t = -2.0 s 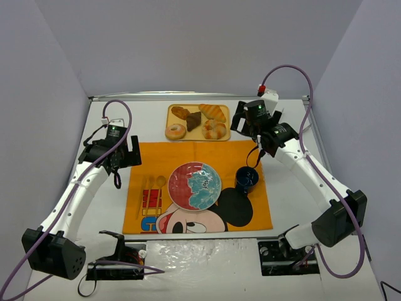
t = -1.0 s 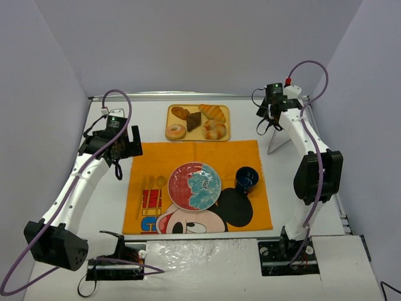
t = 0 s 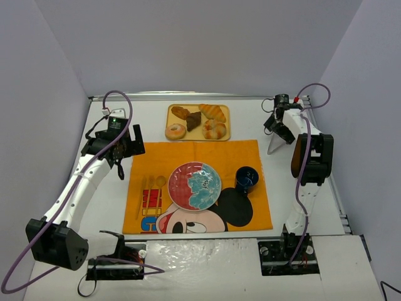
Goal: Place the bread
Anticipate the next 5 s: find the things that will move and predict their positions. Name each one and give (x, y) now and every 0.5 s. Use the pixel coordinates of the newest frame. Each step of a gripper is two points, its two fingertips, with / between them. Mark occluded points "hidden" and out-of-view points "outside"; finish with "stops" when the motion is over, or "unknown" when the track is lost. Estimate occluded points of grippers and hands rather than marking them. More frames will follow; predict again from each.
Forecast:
metal tongs: (286, 130) (286, 130) (285, 131) (284, 132) (282, 134) (285, 127) (284, 123) (272, 119) (251, 119) (227, 126) (223, 129)
right gripper: (273, 116)/(297, 134) (274, 119)/(296, 137) (277, 122)/(293, 135) (282, 126)/(290, 132) (279, 128)/(288, 134) (279, 121)/(292, 129) (278, 117)/(293, 126) (265, 113)/(282, 119) (243, 112)/(261, 115) (217, 117)/(236, 117) (214, 120)/(232, 120)

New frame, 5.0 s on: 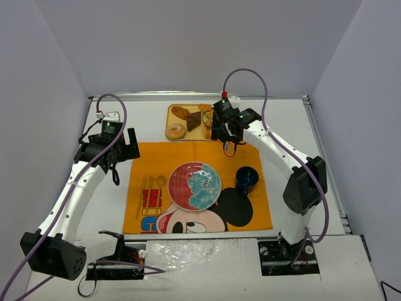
metal tongs: (223, 129) (220, 132) (216, 133) (217, 132) (217, 133) (217, 134) (217, 148) (212, 186) (211, 189) (209, 189) (206, 180)
round golden twisted bread: (214, 130) (214, 130) (214, 130) (214, 128) (212, 128) (207, 126) (201, 139) (193, 176) (192, 177) stops
right gripper: (214, 120)/(232, 120) (211, 126)/(229, 124) (209, 129)/(226, 127) (212, 129)/(223, 126) (213, 129)/(224, 126) (216, 132)/(225, 128) (218, 147)/(226, 142) (212, 186)/(219, 180) (211, 189)/(218, 183) (209, 190)/(217, 182) (204, 181)/(212, 172)

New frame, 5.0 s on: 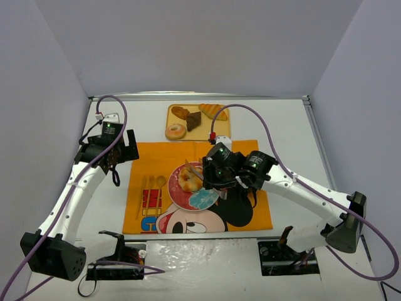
metal tongs: (206, 180) (196, 163) (196, 131) (199, 119) (199, 124) (199, 124) (198, 124) (199, 125) (210, 129) (219, 157) (232, 183)
dark brown chocolate croissant: (194, 120) (194, 120) (194, 120) (194, 120) (193, 120) (193, 120) (193, 120) (194, 120) (203, 119) (209, 145) (218, 169)
right gripper: (204, 181)/(212, 172) (194, 163)/(202, 155) (193, 130)/(203, 125) (197, 117)/(207, 114) (197, 122)/(207, 119) (196, 123)/(206, 120) (197, 124)/(205, 120) (197, 126)/(205, 122) (210, 128)/(217, 124) (219, 157)/(226, 152) (231, 184)/(238, 178)

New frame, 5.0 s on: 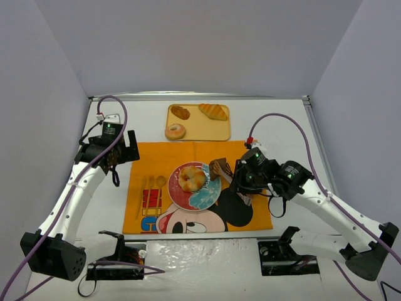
metal tongs: (232, 183) (227, 195) (224, 200) (224, 201) (223, 201) (222, 198) (207, 172) (232, 127) (263, 120) (280, 121) (291, 129)
dark brown chocolate croissant: (218, 169) (212, 181) (210, 184) (209, 188) stops
right gripper: (231, 184)/(238, 178) (226, 196)/(233, 190) (224, 202)/(230, 195) (222, 204)/(229, 196) (220, 204)/(228, 193) (218, 201)/(227, 189) (202, 174)/(213, 165) (222, 121)/(242, 122) (254, 114)/(272, 120) (270, 114)/(288, 123) (282, 122)/(298, 132)

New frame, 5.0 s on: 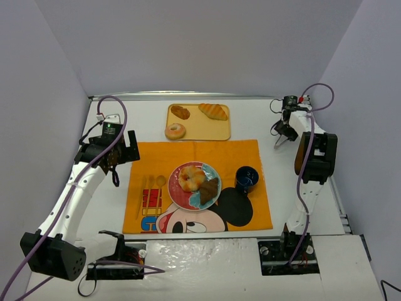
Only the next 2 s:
metal tongs: (291, 129) (280, 132) stops
right gripper: (283, 122)/(298, 132) (271, 124)/(289, 135) (271, 117)/(294, 133) (264, 103)/(293, 120) (240, 93)/(276, 104)

